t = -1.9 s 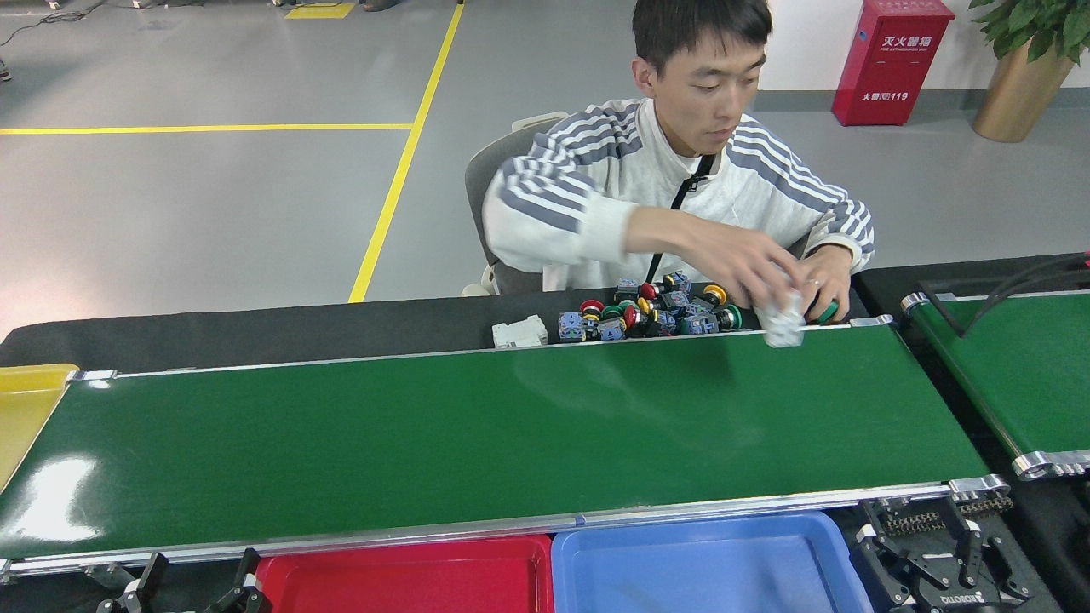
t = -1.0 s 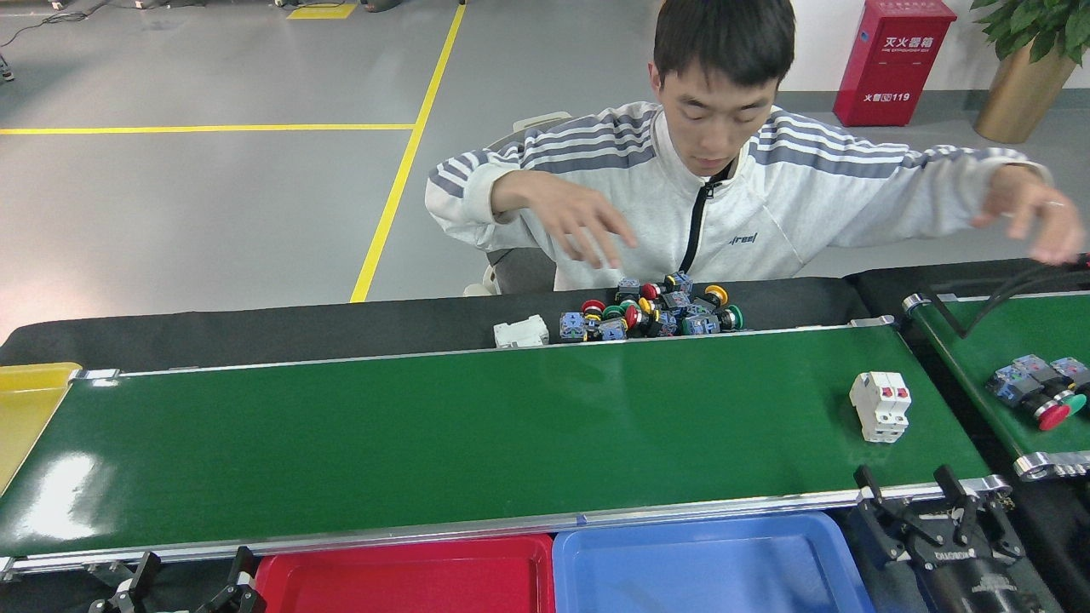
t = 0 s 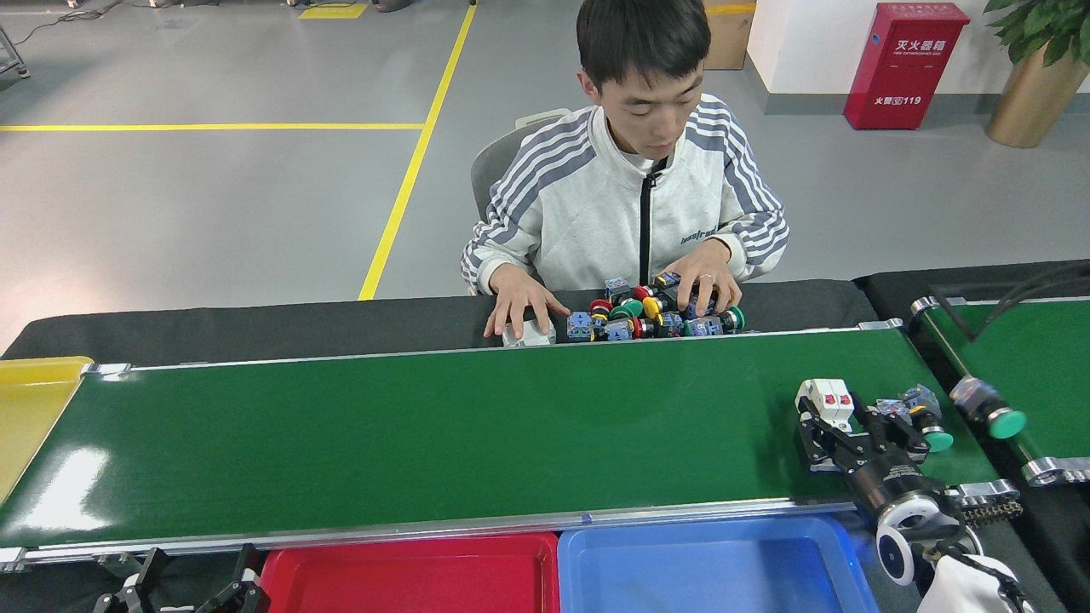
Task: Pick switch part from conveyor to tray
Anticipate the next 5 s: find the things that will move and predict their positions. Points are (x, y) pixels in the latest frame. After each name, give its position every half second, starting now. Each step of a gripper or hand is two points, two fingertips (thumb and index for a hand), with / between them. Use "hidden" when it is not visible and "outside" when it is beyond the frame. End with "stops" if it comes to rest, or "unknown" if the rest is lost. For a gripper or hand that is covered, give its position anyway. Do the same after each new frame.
white circuit breaker: (826, 409) (758, 528) hidden hidden hidden hidden hidden hidden hidden hidden hidden
red push-button switch: (894, 426) (852, 429) (820, 434) (791, 438) (754, 438) (733, 418) (675, 412) (493, 515) hidden hidden hidden
green push-button switch: (926, 419) (883, 419) (849, 422) (820, 426) (783, 419) (762, 408) (703, 402) (514, 482) (498, 560) stops
green push-button switch: (988, 407) (925, 417) (883, 426) (856, 432) (821, 426) (801, 407) (772, 399) (737, 400) (702, 402) (671, 403) (638, 404)
red push-button switch: (671, 298) (918, 358) (1004, 391) (948, 410) (906, 418) (875, 420) (842, 423) (805, 426) (770, 427) (738, 431) (701, 431)
yellow push-button switch: (703, 306) (954, 365) (1053, 396) (994, 419) (944, 435) (912, 439) (878, 442) (840, 444) (802, 446) (770, 449) (733, 447)
yellow push-button switch: (663, 317) hidden hidden (1073, 370) (1052, 378) (1015, 383) (958, 402) (908, 415) (873, 419) (843, 422) (810, 424)
green push-button switch: (715, 322) (708, 321) (710, 321) (716, 322) (710, 319) (694, 310) (687, 303) (678, 301) (1027, 371) (961, 407) (900, 411)
green push-button switch: hidden hidden hidden hidden hidden (688, 295) (700, 298) (699, 306) hidden (1054, 385) (1004, 388)
red push-button switch: hidden hidden hidden hidden hidden (729, 329) (735, 329) (738, 329) (739, 329) (736, 330) (706, 325)
hand on the left: (569, 312)/(550, 334) (560, 315)/(534, 338) (560, 318)/(530, 341) (561, 323)/(537, 342) (559, 325)/(538, 341) (560, 325)/(539, 341) (562, 324)/(542, 341) (564, 324)/(543, 341) (564, 324)/(543, 341) (569, 325)/(550, 341) (640, 279)/(628, 294)
hand on the right: (659, 278)/(681, 308) (895, 331)/(941, 344) (1050, 355)/(1077, 359) (853, 285)/(866, 305) (712, 292)/(736, 306) (689, 291)/(713, 310) (692, 284)/(705, 313) (687, 298)/(695, 323) (1003, 363)/(1043, 367) (747, 312)/(761, 333) (703, 313)/(722, 332)
robot's right gripper: (832, 400)/(824, 400) (773, 463)/(739, 483) (814, 494)/(753, 515) (871, 475)/(798, 474) (791, 454)/(723, 462) (791, 419)/(727, 425) (727, 407)/(726, 408) (565, 462)/(515, 519) (605, 465)/(553, 516) (827, 476)/(753, 474) (744, 446)/(674, 453)

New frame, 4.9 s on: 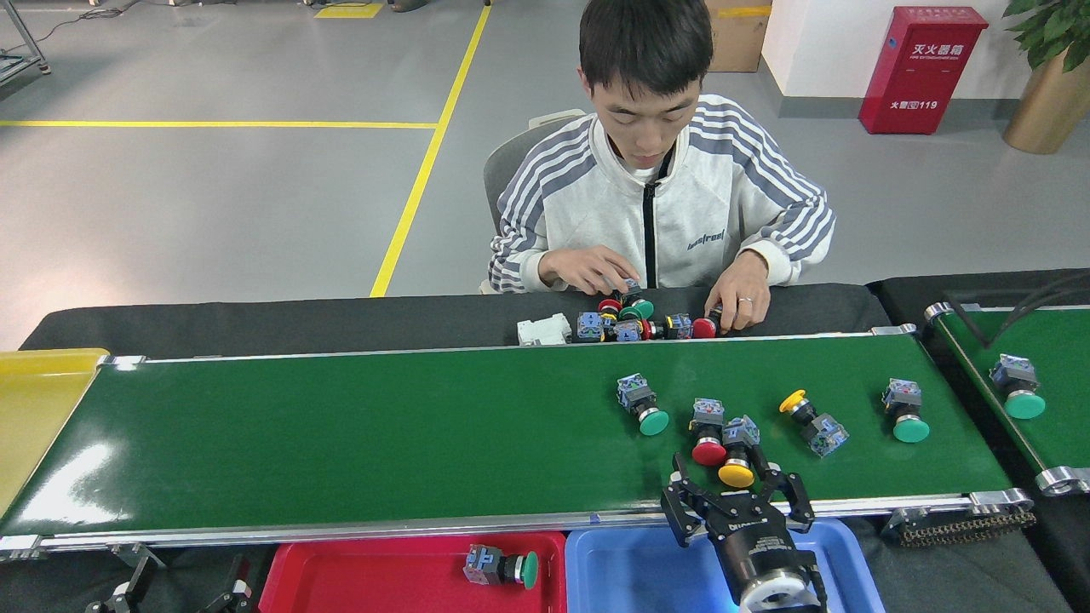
green push-button switch: (642, 404) (610, 405) (547, 414) (512, 417) (465, 420) (433, 421) (425, 418) (412, 507) (418, 591) (423, 601) (426, 600)
red push-button switch: (707, 433) (663, 420) (521, 489) (401, 590) (385, 601) (387, 598) (389, 596) hidden hidden hidden hidden
yellow push-button switch: (739, 451) (691, 420) (552, 477) hidden hidden hidden hidden hidden hidden hidden hidden
yellow push-button switch: (814, 424) (782, 426) (735, 426) (702, 427) (655, 427) (619, 429) (600, 427) (525, 522) hidden hidden hidden
green push-button switch: (904, 410) (874, 412) (829, 412) (796, 414) (750, 412) (716, 412) (686, 413) (653, 417) (617, 420) (583, 423) (551, 427)
green push-button switch: (1017, 387) (920, 401) (873, 400) (840, 403) (794, 400) (760, 402) (730, 403) (699, 407) (665, 410) (631, 413) (599, 415)
green push-button switch: (637, 301) (640, 310) (843, 295) (889, 389) (847, 394) (815, 395) (785, 397) (754, 400) (720, 403) (688, 406) (658, 410)
red push-button switch: (708, 325) (691, 320) (1062, 280) (983, 391) (905, 423) (871, 427) (840, 430) (808, 434) (774, 437) (740, 440) (707, 442)
red push-button switch: (666, 327) (661, 317) hidden (1078, 361) (1046, 369) (1002, 373) (935, 398) (889, 412) (856, 415) (823, 417) (793, 421)
green switch with yellow band: (627, 325) (630, 325) (624, 324) (623, 324) (614, 324) (616, 322) (646, 315) (665, 316) (798, 301) (854, 371) (832, 398)
red switch with yellow band: (593, 327) (593, 327) (584, 327) (584, 327) (574, 327) (599, 319) (634, 326) (648, 327) (812, 309) (927, 363) (909, 396)
red switch with yellow band: (610, 313) (608, 313) (601, 313) (601, 313) (591, 313) (613, 305) (627, 310) (632, 304) (632, 301) (631, 304) (680, 306)
red switch with yellow band: hidden hidden hidden hidden hidden hidden (685, 325) hidden (610, 298) (608, 299) (664, 297)
hand on the left: (639, 278)/(627, 293) (650, 291)/(635, 301) (830, 283)/(851, 285) (779, 261)/(801, 267) (587, 294)/(563, 329) (616, 298)/(592, 325) (634, 298)/(618, 320) (633, 289)/(631, 314) (626, 284)/(629, 314) (624, 284)/(625, 316) (674, 283)/(673, 306)
hand on the right: (707, 312)/(724, 332) (679, 320)/(708, 332) (1035, 285)/(1072, 274) (1080, 337)/(1088, 336) (713, 264)/(722, 284) (665, 324)/(678, 333) (665, 297)/(682, 316) (661, 302)/(681, 321) (784, 288)/(811, 292) (895, 349)/(930, 354) (728, 279)/(734, 298)
robot's left gripper: (155, 561)/(241, 560) (157, 553)/(243, 552) (158, 553)/(243, 552) (159, 550)/(244, 550) (381, 447)/(450, 474) (403, 405)/(465, 427) (426, 404)/(442, 409) (441, 459)/(466, 480) (356, 531)/(413, 581) (170, 572)/(252, 571) (208, 548)/(287, 553)
robot's right gripper: (754, 451)/(685, 458) (679, 412)/(667, 413) (564, 455)/(533, 475) (538, 488)/(481, 546) (776, 487)/(705, 492) (682, 426)/(617, 446) (609, 423)/(598, 427) (524, 500)/(511, 510) (501, 544)/(439, 611) (785, 503)/(708, 510) (778, 460)/(705, 461)

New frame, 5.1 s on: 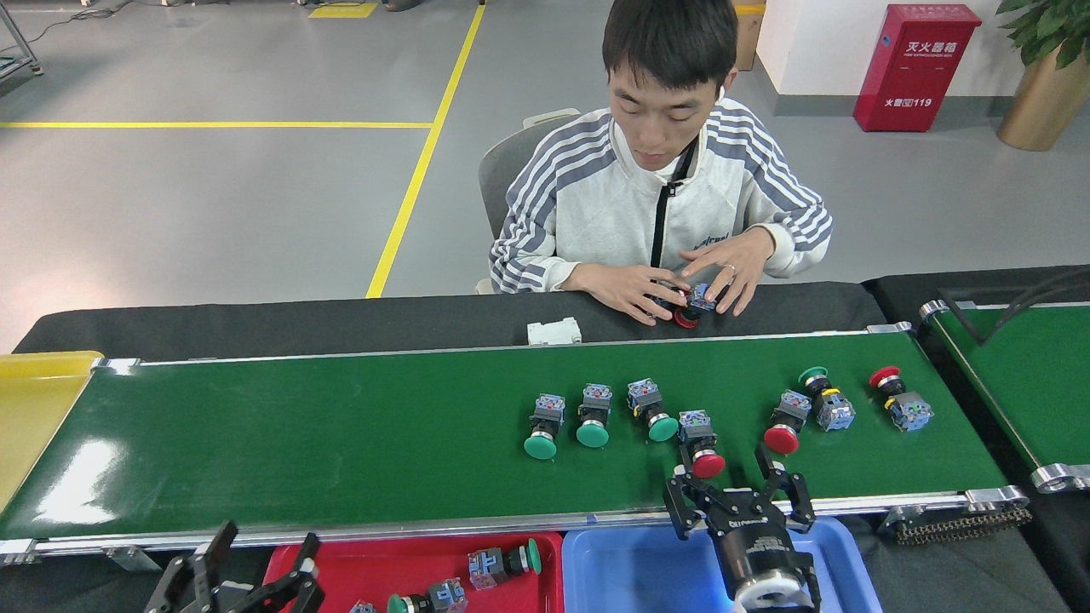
white circuit breaker with red lever: (554, 332) (565, 332) (570, 326) (665, 300) (884, 381) (906, 414) (877, 423) (840, 424) (790, 421) (757, 422) (720, 426)
green push-button switch: (427, 599) (434, 598) (430, 598) (424, 599) hidden (426, 587) (428, 586) (428, 586) (421, 586) (411, 583) (402, 584)
green push-button switch: (545, 427) (517, 426) (473, 428) (423, 442) (375, 509) (352, 571) (349, 586) stops
green push-button switch: (593, 415) (566, 416) (523, 416) (476, 412) (448, 423) (418, 426) (388, 426) (352, 427) (304, 432) (300, 434) (342, 562)
green push-button switch: (652, 410) (614, 398) (574, 397) (528, 399) (498, 401) (469, 403) (441, 404) (405, 405) (359, 410) (343, 406) (329, 407)
red push-button switch: (700, 443) (665, 430) (632, 433) (589, 511) hidden hidden hidden hidden hidden hidden hidden
red push-button switch: (787, 422) (760, 425) (717, 424) (669, 424) (638, 427) (608, 430) (577, 432) (541, 433) (493, 436) (460, 438) (420, 441)
green switch with yellow band: (826, 398) (799, 403) (756, 400) (711, 399) (682, 403) (653, 406) (623, 408) (587, 409) (541, 410) (508, 412) (471, 417)
red switch with yellow band: (901, 400) (874, 405) (831, 401) (784, 399) (755, 403) (729, 407) (700, 410) (664, 410) (624, 410) (448, 584) (438, 601)
red switch with yellow band: (693, 306) (716, 306) (804, 342) (760, 339) (734, 343) (710, 347) (685, 349) (652, 349) (609, 349) (578, 351) (544, 354)
red switch with yellow band: (678, 296) (750, 312) (918, 368) (893, 423) (864, 428) (837, 434) (807, 439) (771, 438) (722, 436) (687, 438) (650, 441)
hand on the left: (686, 283)/(685, 303) (591, 330)/(566, 342) (593, 322)/(571, 336) (641, 271)/(634, 296) (687, 259)/(689, 292) (704, 253)/(709, 275) outside (588, 278)/(594, 288) (527, 260)/(531, 277) (502, 278)/(502, 290) (458, 279)/(458, 293)
hand on the right: (681, 255)/(680, 278) (721, 307)/(739, 321) (869, 326)/(880, 361) (730, 249)/(748, 275) (862, 367)/(927, 390) (835, 303)/(886, 321) (701, 281)/(715, 291) (608, 283)/(610, 291) (535, 281)/(536, 291) (504, 278)/(511, 291) (463, 279)/(465, 294)
robot's left gripper: (237, 527)/(313, 539) (421, 448)/(486, 487) (441, 431)/(504, 458) (427, 427)/(433, 428) (392, 482)/(412, 494) (290, 540)/(356, 571) (150, 558)/(235, 548) (294, 457)/(361, 475) (286, 436)/(347, 445) (296, 437)/(303, 437) (305, 539)/(367, 577)
robot's right gripper: (758, 448)/(687, 451) (659, 410)/(628, 413) (632, 409)/(631, 410) (569, 509)/(550, 524) (538, 542)/(480, 607) (826, 512)/(750, 511) (738, 437)/(666, 444) (711, 413)/(651, 418) (642, 404)/(635, 406) (495, 525)/(433, 590) (753, 504)/(677, 514)

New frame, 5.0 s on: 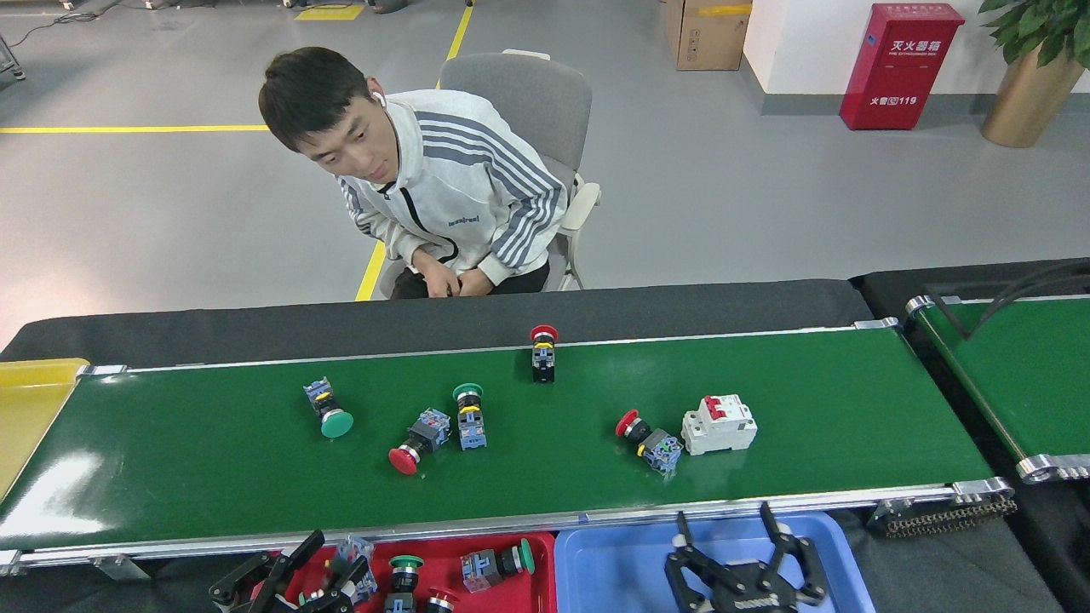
white circuit breaker with red lever: (719, 426) (690, 429) (650, 422) (611, 419) (556, 422) (510, 427) (474, 432) (443, 436) (406, 441) (361, 447) (313, 455)
green push-button switch: (497, 564) (502, 564) (501, 562) (501, 559) (486, 561) (478, 564) (480, 565) (485, 565) (483, 566) (479, 568) (470, 570)
green push-button switch: (402, 584) (408, 582) (407, 582) (409, 581) (391, 585) (384, 588) (386, 589) (390, 589) (388, 590) (384, 592) (376, 594)
green push-button switch: (329, 407) (300, 407) (266, 407) (231, 407) (182, 420) (162, 423) (237, 503) (304, 575) (286, 591) (275, 596) (267, 598)
red push-button switch: (419, 441) (390, 441) (355, 443) (320, 441) (260, 453) (224, 461) (202, 462) (179, 462) (140, 468) (91, 477) (36, 490)
green switch with yellow band: (470, 417) (441, 417) (406, 419) (369, 419) (312, 430) (264, 439) (244, 440) (227, 439) (187, 445) (141, 453) (95, 457)
red switch with yellow band: (438, 601) (444, 601) (445, 599) (444, 598) (427, 600) (415, 603) (415, 604) (420, 604) (418, 606) (413, 606) (405, 607)
red switch with yellow band: (543, 354) (517, 356) (486, 356) (453, 358) (398, 365) (353, 372) (319, 375) (292, 376) (257, 382) (214, 388) (167, 399)
red switch with yellow band: (649, 441) (618, 444) (583, 444) (544, 441) (475, 504) (462, 575) (462, 604) (468, 603) (467, 604) (463, 604) (454, 606)
hand on the left: (456, 279)/(456, 293) (366, 292)/(363, 301) (346, 295)/(339, 303) (351, 295)/(344, 303) (330, 300)/(323, 310) (318, 304)/(311, 313) (319, 304)/(312, 313) (326, 300)/(320, 311) (324, 301)/(317, 311) (318, 302)/(310, 313) (305, 306)/(297, 317)
robot's left gripper: (306, 540)/(368, 578) (200, 553)/(278, 555) (174, 478)/(254, 477) (206, 423)/(277, 425) (124, 439)/(190, 429) (130, 441)/(138, 439) (233, 455)/(243, 457) (277, 577)/(340, 606) (85, 604)/(172, 594) (29, 539)/(114, 527) outside/(58, 505)
robot's right gripper: (763, 509)/(687, 517) (711, 458)/(640, 482) (608, 436)/(549, 465) (538, 434)/(537, 435) (448, 518)/(392, 593) (552, 440)/(482, 483) (849, 469)/(770, 470) (851, 474)/(772, 477) (831, 494)/(753, 507) (826, 500)/(750, 515) (824, 500)/(748, 516)

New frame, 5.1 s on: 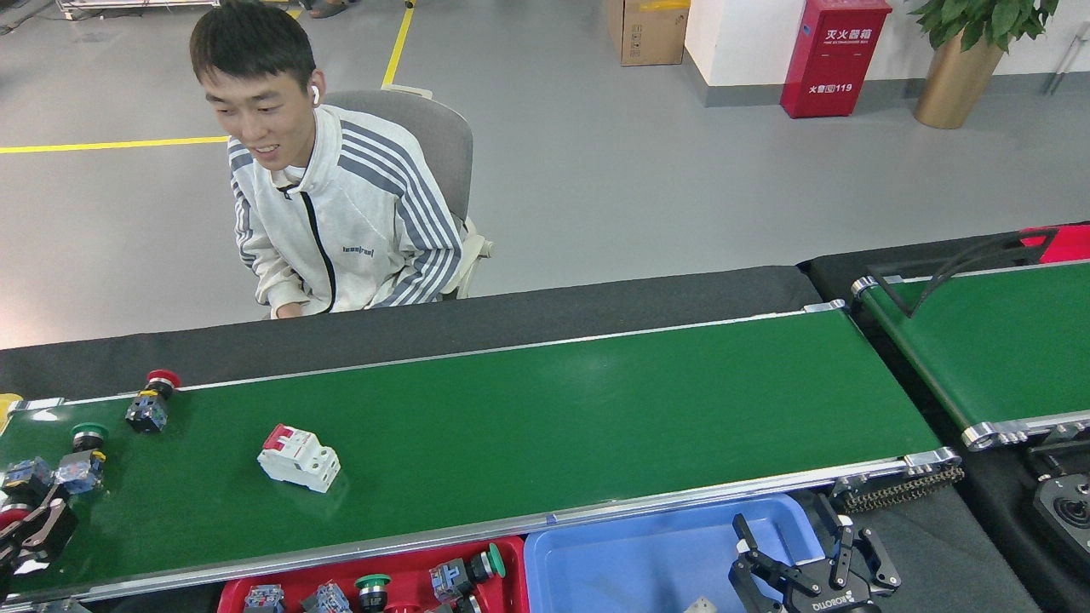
white circuit breaker: (700, 606) (704, 606) (717, 608) (719, 610) (726, 611) (723, 610) (722, 609) (722, 609) (727, 610) stops
white circuit breaker with red lever: (300, 458) (265, 461) (239, 459) (205, 461) (173, 460) (127, 463) (95, 459) (122, 444) (280, 452) (548, 507) (598, 563)
green push-button switch: (467, 570) (471, 570) (482, 567) (485, 567) (490, 567) (488, 566) (487, 564) (489, 563) stops
green push-button switch: (373, 594) (377, 593) (388, 591) (393, 591) (399, 589) (396, 588) (396, 587) (399, 586) (404, 586) stops
green push-button switch: (322, 601) (326, 599) (338, 596) (340, 595) (345, 593) (342, 593) (341, 591) (344, 589) (348, 588) stops
green push-button switch: (264, 599) (268, 598) (279, 594) (281, 592) (287, 591) (284, 592) (284, 590) (287, 589) (293, 589) stops
red push-button switch: (20, 494) (72, 472) (264, 576) (361, 602) (367, 599) (364, 599) (363, 599) (366, 597) (372, 595) stops
green switch with yellow band: (82, 458) (99, 429) (90, 426) (60, 427) (36, 423) (15, 439) (6, 452) (8, 449) (12, 443) (15, 440) (5, 406)
red switch with yellow band: (402, 608) (406, 608) (416, 606) (420, 606) (427, 604) (425, 604) (424, 604) (426, 603) (431, 603) stops
red switch with yellow band: (153, 402) (134, 395) (121, 385) (92, 386) (68, 383) (30, 398) (6, 413) (6, 411) (9, 406) (12, 402) (14, 384)
red switch with yellow band: (451, 606) (455, 604) (467, 604) (471, 604) (476, 604) (473, 603) (472, 602) (475, 601) (479, 601) hidden hidden
hand on the left: (301, 308)/(293, 318) (307, 306)/(299, 317) (322, 300)/(315, 310) (326, 299)/(319, 309) (335, 296)/(327, 307) (331, 298)/(324, 308) (331, 298)/(324, 308) (331, 297)/(328, 308) (242, 315)/(242, 329) (20, 361)/(8, 385) (16, 354)/(4, 375)
robot's left gripper: (1, 504)/(55, 491) (89, 468)/(97, 467) (236, 595)/outside (182, 598)/outside (97, 570)/(186, 564) (69, 490)/(153, 477) (68, 463)/(131, 447) (134, 441)/(138, 440) (282, 430)/(287, 431) (578, 487)/(593, 499) (573, 492)/(643, 542)
robot's right gripper: (820, 500)/(745, 517) (818, 512)/(743, 530) (835, 509)/(758, 524) (853, 499)/(775, 507) (859, 494)/(779, 500) (858, 484)/(778, 491) (856, 478)/(777, 485) (854, 479)/(776, 487) (859, 480)/(780, 486) (885, 476)/(803, 479) (884, 475)/(803, 478)

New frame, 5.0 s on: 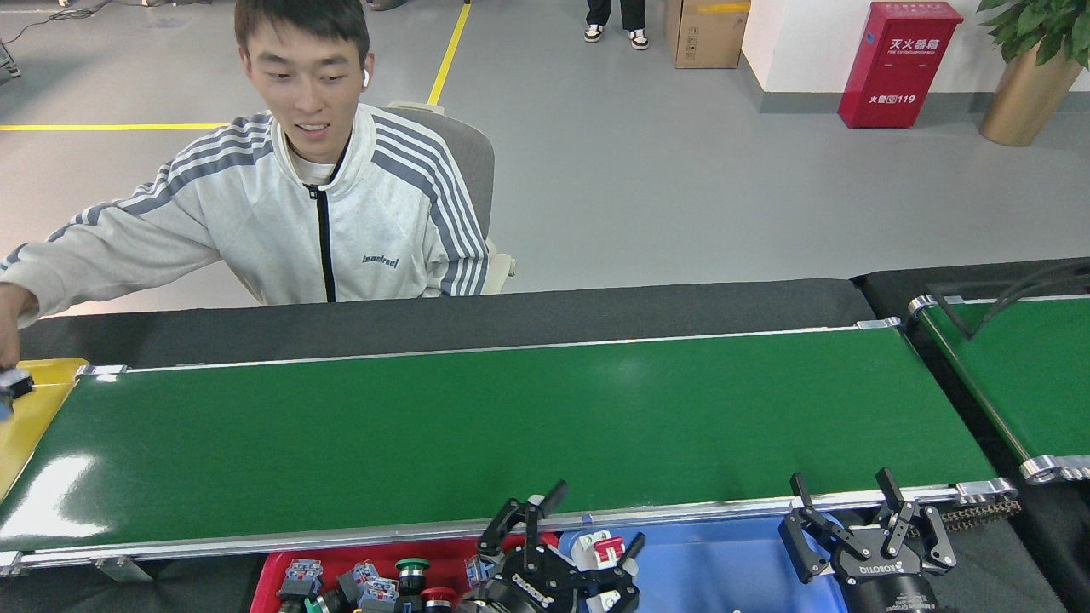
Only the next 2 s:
white circuit breaker with red lever: (599, 565) (658, 582) (662, 583) (649, 581) (649, 581)
green push-button switch: (497, 565) (534, 560) (539, 559) (526, 560) (526, 560)
green push-button switch: (410, 586) (445, 579) (448, 578) (436, 581) (436, 581)
green push-button switch: (354, 586) (377, 575) (382, 572) (370, 577) (370, 577)
green push-button switch: (300, 586) (330, 578) (336, 571) (322, 579) (322, 579)
red push-button switch: (378, 594) (409, 587) (413, 586) (400, 589) (400, 589)
green switch with yellow band: (5, 405) (392, 311) (550, 328) (586, 327) (625, 325)
red switch with yellow band: (438, 601) (472, 596) (475, 596) (463, 598) (463, 598)
red switch with yellow band: (14, 383) (392, 291) (586, 328) (629, 331) (666, 330)
hand on the left: (15, 354)/(3, 375) (381, 283)/(377, 318) (494, 294)/(497, 314) (464, 305)/(472, 324) (465, 301)/(473, 322)
hand on the right: outside (413, 251)/(424, 271) (532, 313)/(559, 326) (575, 325)/(604, 339) (613, 324)/(644, 337)
robot's left gripper: (568, 491)/(638, 540) (278, 467)/(357, 474) (188, 526)/(267, 531) (164, 532)/(244, 539) unknown
robot's right gripper: (884, 475)/(803, 478) (901, 476)/(819, 479) (899, 483)/(817, 487) (898, 494)/(816, 496) unknown

